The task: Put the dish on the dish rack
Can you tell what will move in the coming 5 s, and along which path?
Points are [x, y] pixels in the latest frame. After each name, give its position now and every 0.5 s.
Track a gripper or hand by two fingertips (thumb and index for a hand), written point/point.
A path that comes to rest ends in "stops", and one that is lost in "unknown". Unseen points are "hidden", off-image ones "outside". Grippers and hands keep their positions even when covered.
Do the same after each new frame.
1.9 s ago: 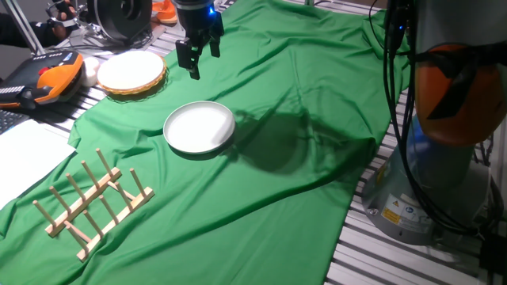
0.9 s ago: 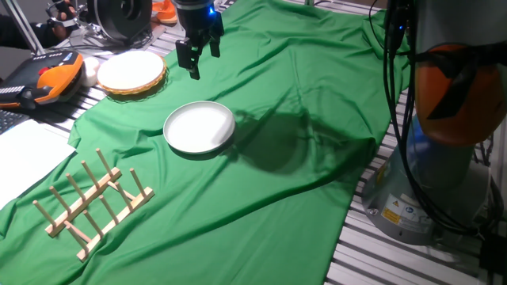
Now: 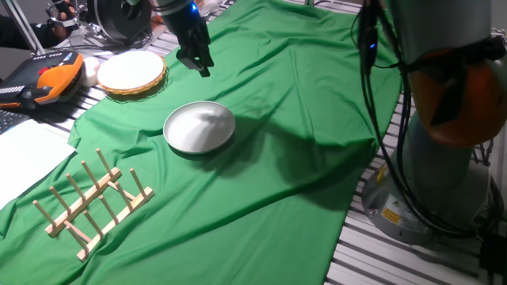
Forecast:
human hand: [63, 16]/[72, 9] [63, 16]/[72, 9] [63, 16]/[73, 9] [52, 13]/[60, 8] outside outside outside [30, 4]/[37, 2] [35, 7]/[43, 2] [38, 10]/[48, 6] [41, 14]/[50, 9]
gripper: [206, 75]/[210, 65] [208, 70]/[208, 70] [208, 70]/[208, 70] [207, 71]/[207, 71] [207, 70]/[207, 70] [207, 71]/[207, 71] [200, 78]/[200, 78] [185, 95]/[191, 87] [174, 109]/[184, 96] [169, 124]/[179, 111] [167, 135]/[178, 123]

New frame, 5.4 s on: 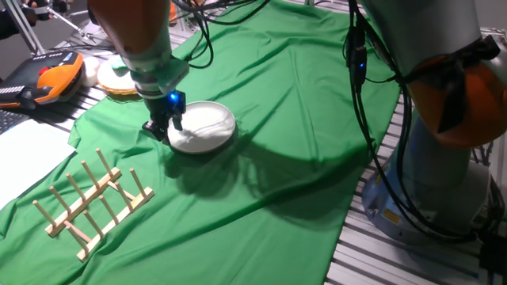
white dish: [199, 127] [199, 127] [199, 127] [199, 127] [197, 125] [194, 123] [194, 119] [197, 106] [200, 92] [201, 86] [201, 86]
human hand: [43, 17]/[52, 11] [44, 19]/[53, 13] [44, 21]/[54, 15] [44, 21]/[54, 15] [44, 21]/[54, 15] [44, 20]/[53, 13] [41, 14]/[50, 8] [36, 8]/[45, 4] [31, 4]/[39, 1] stops
gripper: [166, 141]/[177, 128] [168, 149]/[179, 136] [169, 151]/[179, 138] [171, 150]/[177, 141] [172, 149]/[177, 142] [173, 145]/[174, 144] [172, 138]/[172, 137] [172, 123]/[173, 122] [175, 104]/[176, 104] [177, 98]/[177, 97] [177, 98]/[177, 97]

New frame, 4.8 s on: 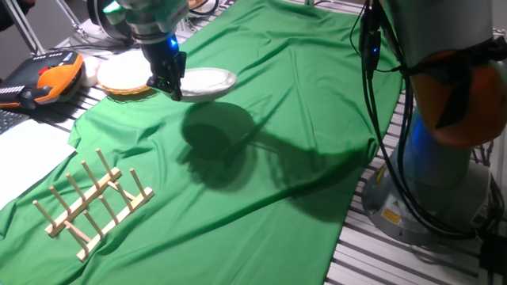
white dish: [200, 85] [201, 87] [202, 90] [203, 95] [202, 97] [202, 97] [203, 96] [203, 95] [203, 93] stops
human hand: [29, 2]/[36, 1] [35, 8]/[44, 4] [40, 14]/[50, 9] outside outside outside outside [40, 15]/[50, 9] [40, 13]/[50, 7] [40, 8]/[50, 3] [40, 7]/[50, 2]
gripper: [177, 98]/[177, 97] [177, 98]/[177, 97] [176, 98]/[177, 98] [176, 99]/[177, 98] [176, 99]/[177, 98] [176, 99]/[177, 98] [176, 99]/[177, 98] [176, 99]/[177, 98] [176, 99]/[177, 98] [179, 82]/[180, 82] [168, 91]/[170, 91]

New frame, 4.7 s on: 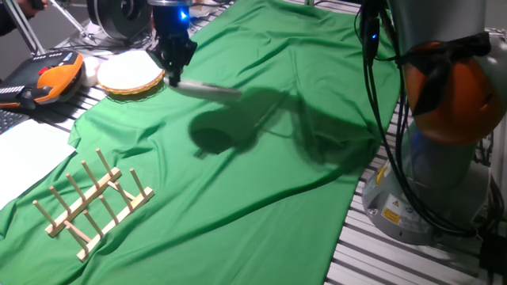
white dish: [202, 90] [200, 92] [197, 94] [196, 95] [194, 96] [191, 99] [179, 108] [165, 118] [149, 129] [144, 131] [144, 131]
human hand: [39, 7]/[48, 2] [41, 8]/[51, 2] [41, 6]/[51, 2] [38, 3]/[47, 1] [41, 4]/[51, 1] [50, 6]/[61, 1] [46, 7]/[57, 3] [40, 9]/[49, 4] [34, 10]/[43, 5] [40, 10]/[50, 4] [42, 10]/[52, 5]
gripper: [175, 84]/[176, 84] [169, 91]/[170, 91] [169, 91]/[170, 91] [170, 91]/[171, 91] [169, 91]/[170, 91] [168, 92]/[169, 92] [146, 92]/[147, 92] [130, 101]/[132, 101] [109, 118]/[111, 118] [101, 124]/[103, 124] [102, 124]/[103, 124]

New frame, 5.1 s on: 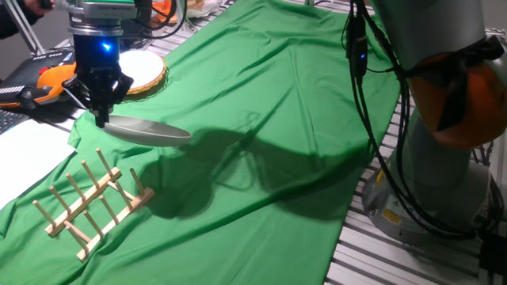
white dish: [144, 131] [131, 127] [124, 125] [122, 126] [120, 127] [120, 133] [114, 133] [100, 139] [88, 147] [83, 152] [83, 156]
gripper: [102, 124]/[103, 124] [85, 120]/[86, 120] [81, 118]/[83, 117] [81, 118]/[83, 118] [81, 118]/[83, 118] [80, 118]/[82, 118] [72, 117]/[74, 117] [52, 118]/[54, 118] [34, 126]/[36, 126] [25, 130]/[27, 130] [29, 134]/[32, 134]

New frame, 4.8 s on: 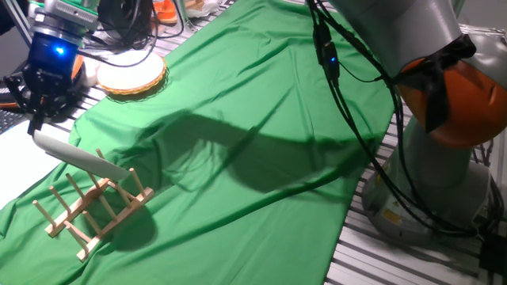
white dish: [81, 155] [85, 157] [89, 158] [90, 156] [92, 154] [94, 154] [96, 155] [98, 154] stops
gripper: [26, 131]/[28, 131] [34, 136]/[36, 136] [39, 135]/[41, 135] [41, 133]/[43, 133] [42, 128]/[44, 128] [47, 127]/[49, 127] [51, 128]/[53, 128] [51, 128]/[56, 129] [44, 125]/[61, 129] [43, 126]/[60, 130] [48, 126]/[64, 129]

